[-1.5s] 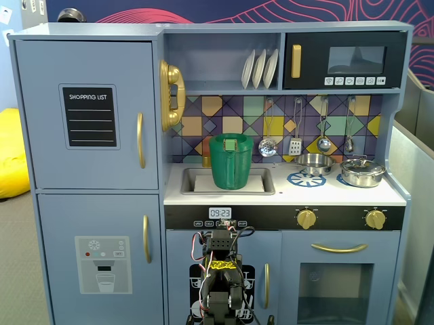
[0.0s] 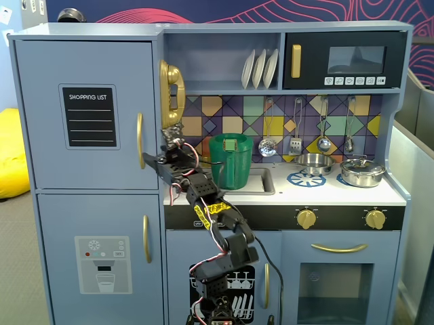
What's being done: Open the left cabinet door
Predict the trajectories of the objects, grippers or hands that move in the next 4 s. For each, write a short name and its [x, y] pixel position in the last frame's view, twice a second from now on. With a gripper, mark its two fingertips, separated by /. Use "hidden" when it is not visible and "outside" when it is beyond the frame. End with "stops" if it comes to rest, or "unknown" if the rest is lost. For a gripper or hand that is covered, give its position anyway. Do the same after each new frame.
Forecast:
blue cabinet door with shopping list: [91, 116] [88, 119] [86, 121] [85, 121] [85, 121] [76, 125] [59, 132] stops
gripper: [162, 143]/[152, 147] [145, 136]/[135, 140] [123, 134]/[114, 139] [150, 141]/[141, 146] [180, 142]/[171, 144] [137, 149]/[130, 154] [129, 156]/[123, 160] [224, 238]/[220, 238] [228, 284]/[228, 284]

